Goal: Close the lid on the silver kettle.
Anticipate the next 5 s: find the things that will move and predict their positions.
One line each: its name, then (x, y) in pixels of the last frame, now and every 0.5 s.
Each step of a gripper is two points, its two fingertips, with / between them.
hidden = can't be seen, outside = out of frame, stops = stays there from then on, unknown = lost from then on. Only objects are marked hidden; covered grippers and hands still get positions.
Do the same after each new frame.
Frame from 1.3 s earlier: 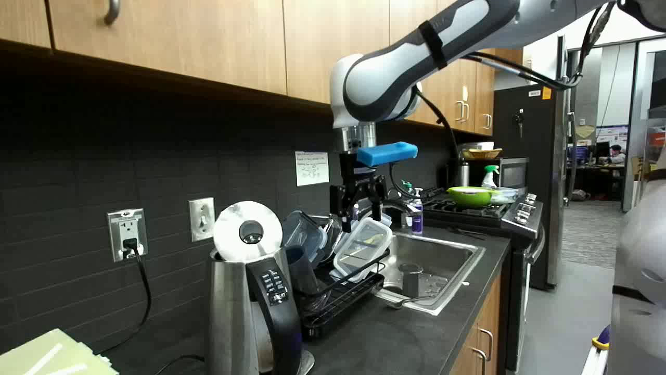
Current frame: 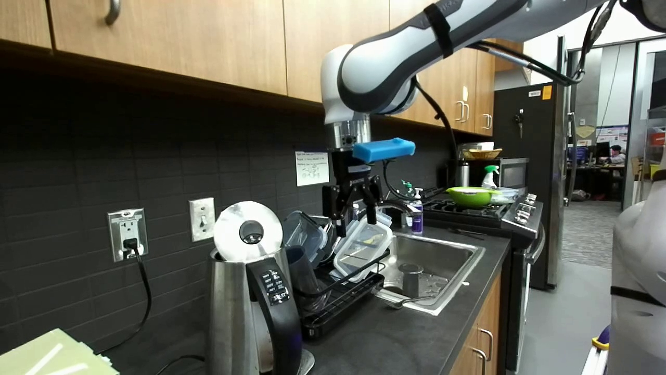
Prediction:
silver kettle lid: (248, 232) (248, 232) (248, 232) (248, 232) (248, 232) (247, 233) (247, 237) (247, 241) (248, 248) stops
black robot gripper: (341, 233)/(371, 223) (329, 234)/(360, 221) (320, 233)/(341, 224) (312, 231)/(321, 227) (292, 231)/(298, 228) (275, 232)/(280, 230) (267, 236)/(272, 234) (262, 238)/(266, 236) stops

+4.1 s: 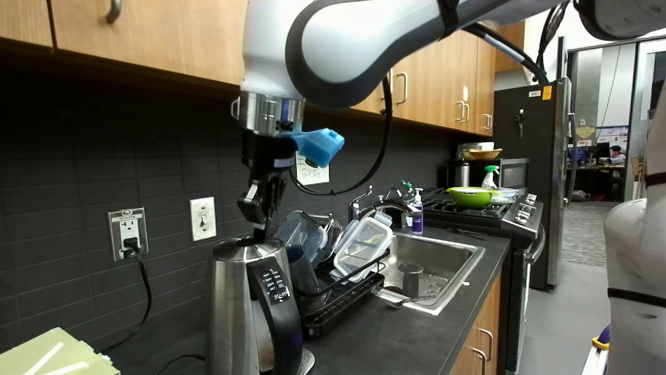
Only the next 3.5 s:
black robot gripper: (258, 243)/(262, 241) (259, 242)/(263, 240) (259, 242)/(264, 240) (262, 241)/(266, 239) (284, 237)/(288, 235) (306, 232)/(311, 231) (327, 229)/(332, 228) (343, 233)/(349, 232)

